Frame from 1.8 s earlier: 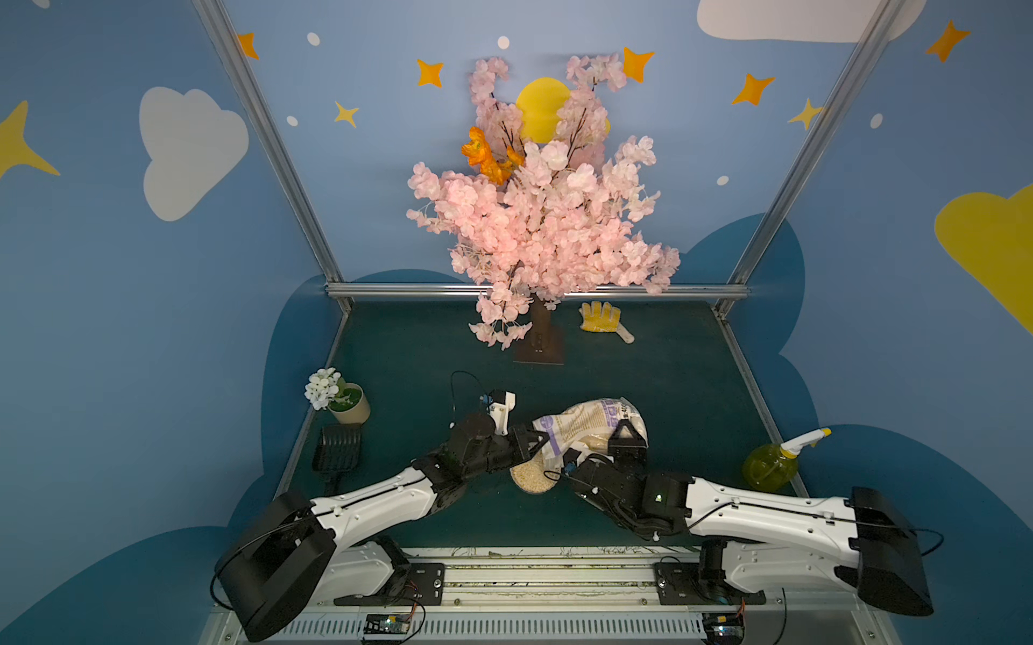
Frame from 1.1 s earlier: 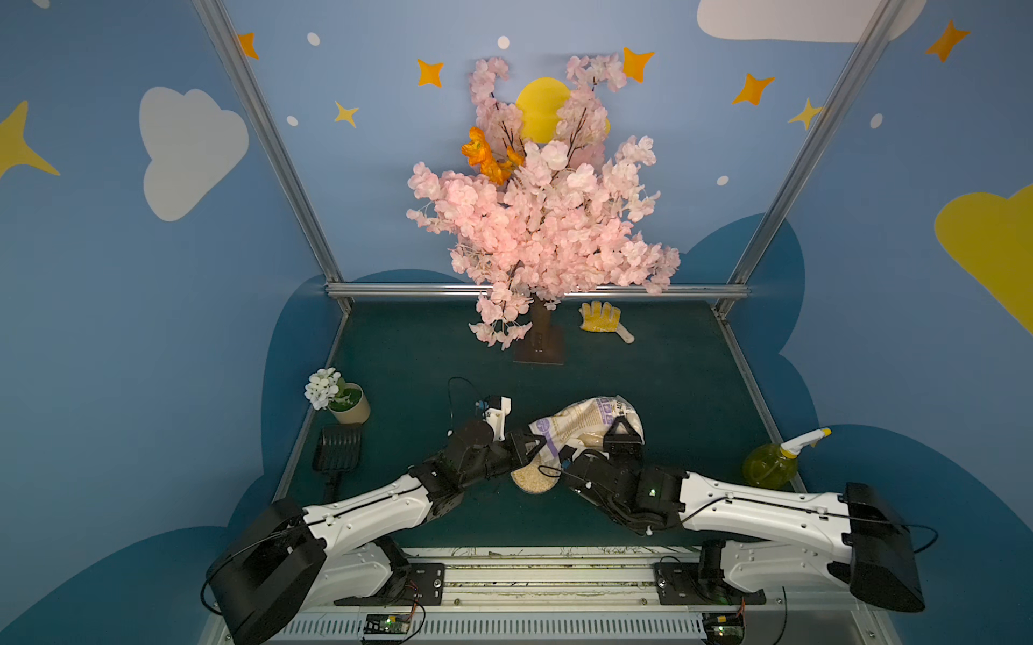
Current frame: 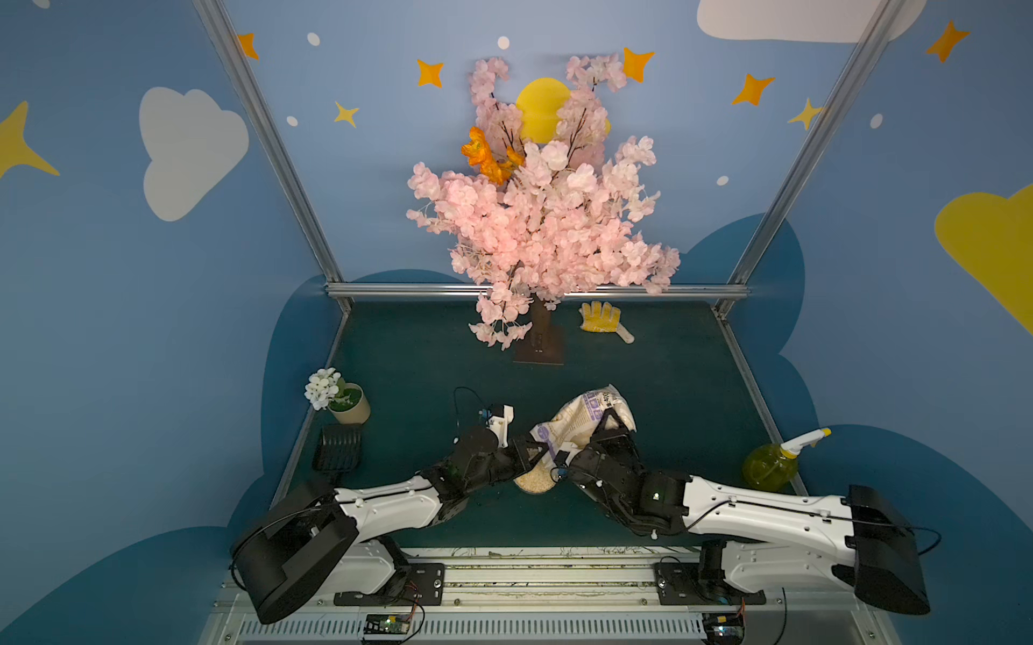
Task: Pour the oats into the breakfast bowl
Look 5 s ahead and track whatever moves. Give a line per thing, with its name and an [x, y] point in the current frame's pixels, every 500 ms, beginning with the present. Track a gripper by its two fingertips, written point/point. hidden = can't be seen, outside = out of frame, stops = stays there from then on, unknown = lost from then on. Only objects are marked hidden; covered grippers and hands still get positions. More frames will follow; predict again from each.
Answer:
robot's left gripper: [546, 448]/[546, 448] [546, 449]/[546, 449] [542, 451]/[542, 451] [542, 453]/[542, 453] [542, 455]/[542, 455] [539, 451]/[539, 450] [544, 440]/[544, 440] [548, 434]/[548, 434] [555, 414]/[556, 414] [554, 406]/[563, 403] [538, 394]/[558, 388]
robot's right gripper: [615, 420]/[611, 411] [616, 422]/[613, 413] [612, 422]/[609, 413] [605, 419]/[601, 411] [601, 419]/[596, 411] [603, 416]/[599, 408] [618, 417]/[617, 409] [627, 431]/[629, 421] [627, 434]/[634, 425] [624, 441]/[632, 433] [614, 448]/[623, 441]

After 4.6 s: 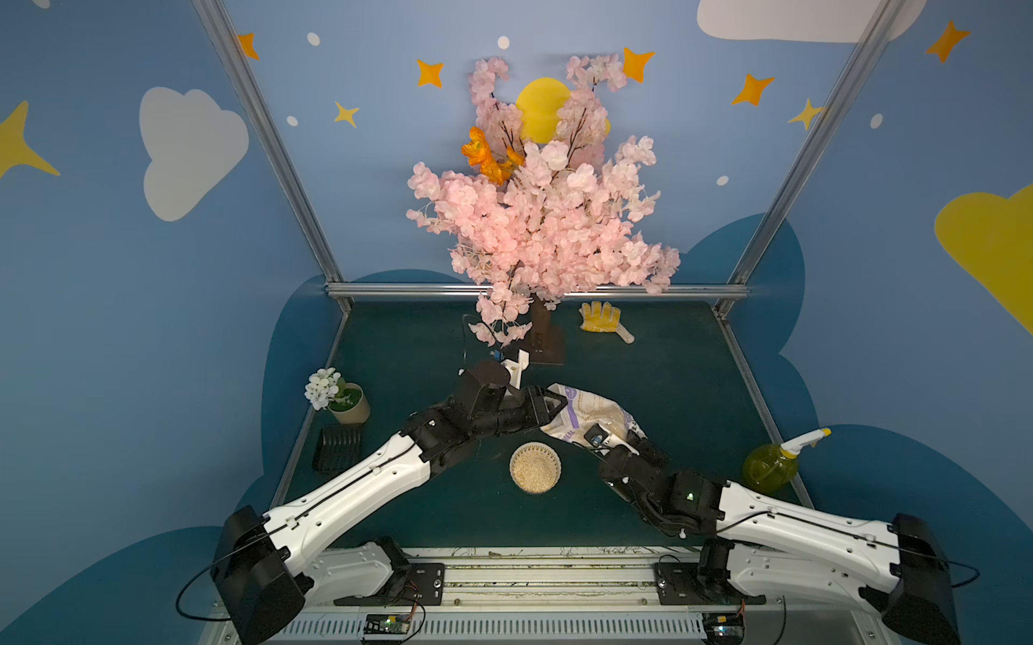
robot's left gripper: [554, 405]/[566, 401] [531, 392]/[551, 386] [558, 406]/[576, 402] [576, 399]/[576, 399] [592, 399]/[592, 399] [586, 403]/[589, 403] [566, 399]/[581, 397] [524, 413]/[546, 411] [519, 421]/[541, 419] [523, 423]/[545, 421] [539, 433]/[559, 432]
robot's right gripper: [621, 443]/[629, 435] [612, 447]/[622, 442] [602, 454]/[612, 448] [603, 455]/[612, 450] [596, 449]/[632, 435] [612, 427]/[648, 415] [602, 436]/[639, 416] [584, 438]/[618, 416] [584, 422]/[600, 413] [599, 424]/[613, 416] [619, 444]/[641, 427]

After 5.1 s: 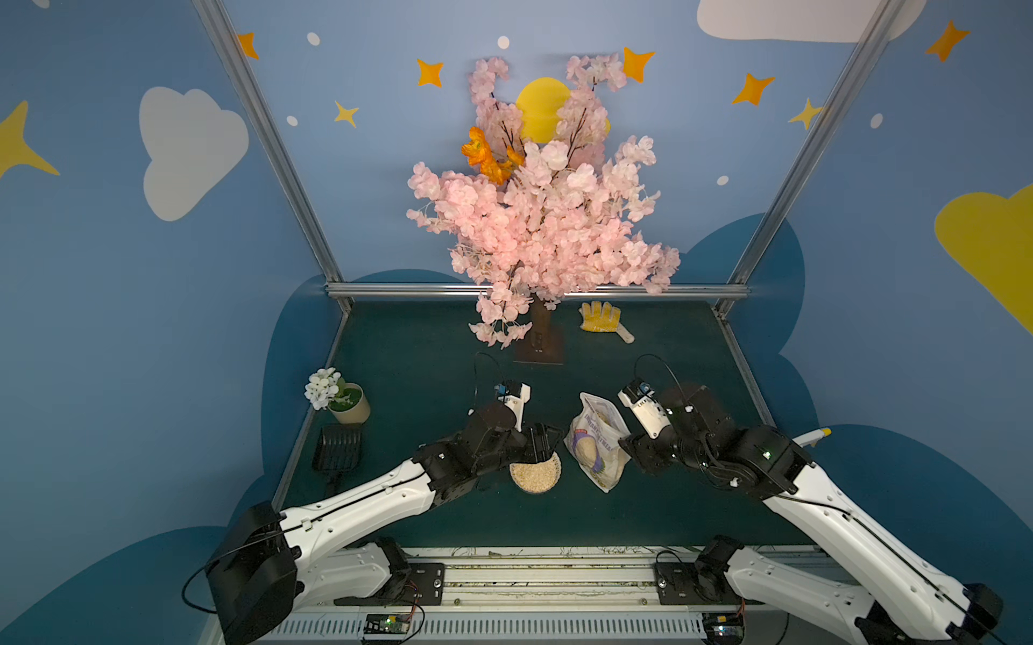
robot's left gripper: [543, 434]/[563, 434] [567, 445]/[583, 446] [590, 452]/[603, 453] [591, 453]/[603, 454] [592, 451]/[604, 452] [588, 444]/[600, 445] stops
robot's right gripper: [620, 444]/[641, 428] [616, 436]/[617, 436] [627, 439]/[630, 437] [633, 449]/[644, 443] [633, 445]/[634, 445] [613, 448]/[627, 443] [619, 443]/[619, 443] [612, 432]/[626, 426] [618, 427]/[619, 427] [611, 417]/[612, 417] [604, 410]/[611, 408]

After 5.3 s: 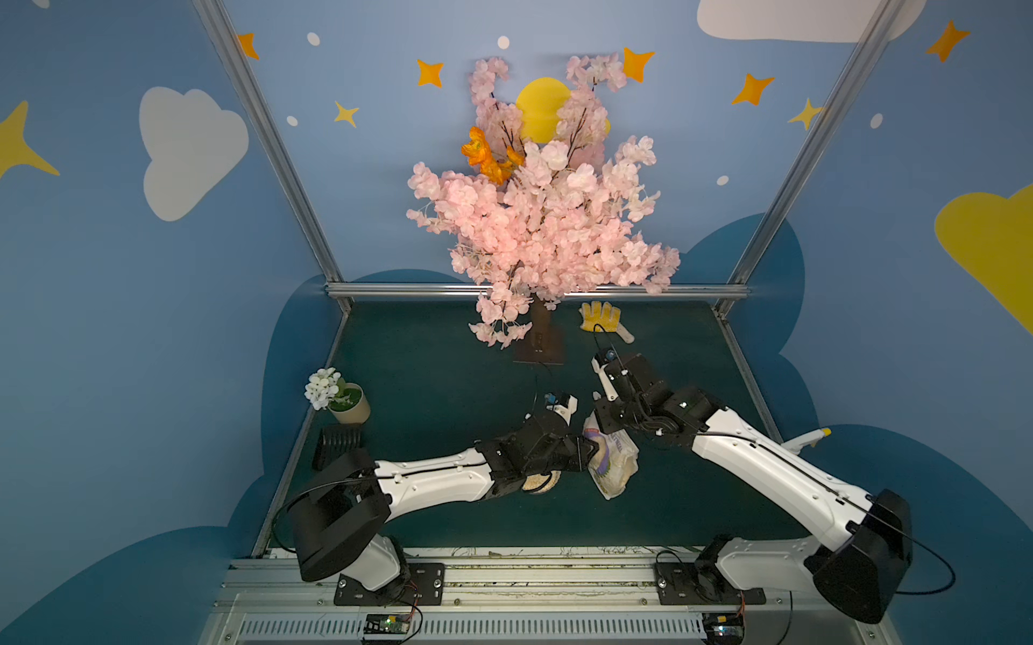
robot's left gripper: [590, 446]/[598, 447] [587, 447]/[597, 448] [566, 436]/[582, 439] [472, 394]/[514, 400] [456, 410]/[496, 410] [455, 425]/[494, 424] [466, 429]/[502, 427] [474, 430]/[508, 427] [479, 428]/[512, 425] stops
robot's right gripper: [601, 406]/[601, 406] [594, 401]/[607, 396] [596, 400]/[597, 400] [609, 384]/[650, 375] [595, 427]/[629, 408] [606, 433]/[626, 419] [608, 425]/[611, 423] [612, 426]/[618, 422] [611, 428]/[619, 423] [620, 430]/[620, 429] [622, 441]/[633, 436]

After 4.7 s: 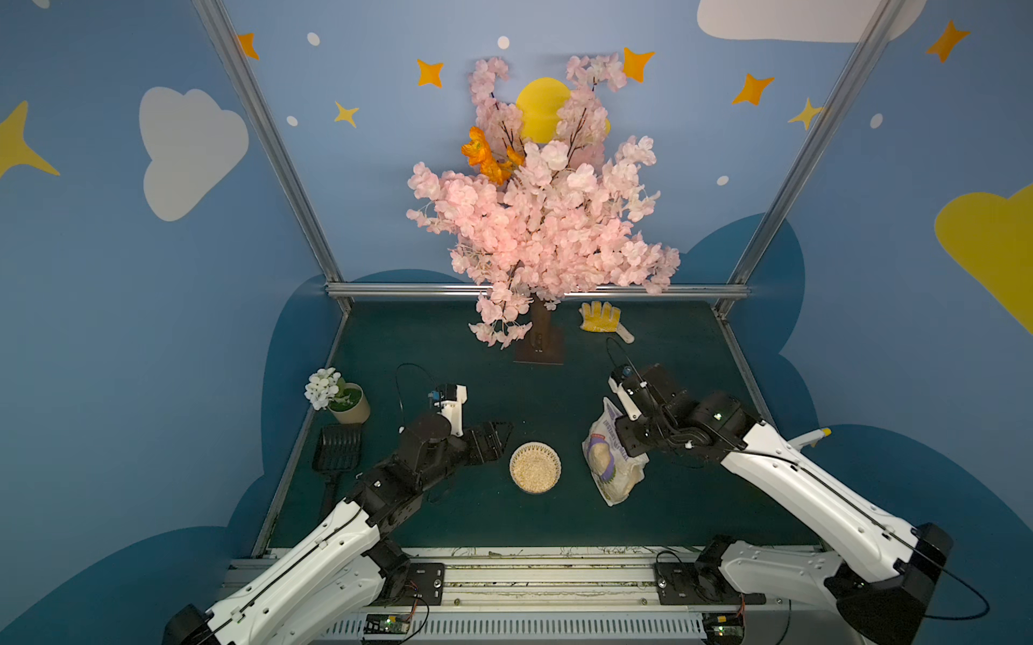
robot's left gripper: [482, 428]/[513, 425] [484, 428]/[515, 425] [486, 428]/[516, 424] [486, 428]/[516, 424] [486, 427]/[516, 424] [487, 427]/[516, 423] [487, 427]/[516, 424] [487, 427]/[516, 424] [473, 417]/[509, 419] [417, 397]/[457, 396] [403, 401]/[442, 403]
robot's right gripper: [617, 434]/[630, 428] [626, 442]/[629, 440] [623, 444]/[637, 439] [627, 443]/[628, 443] [610, 436]/[627, 431] [614, 430]/[614, 430] [606, 421]/[618, 418] [606, 415]/[613, 413] [600, 395]/[638, 385] [674, 368]/[720, 376] [679, 397]/[720, 404]

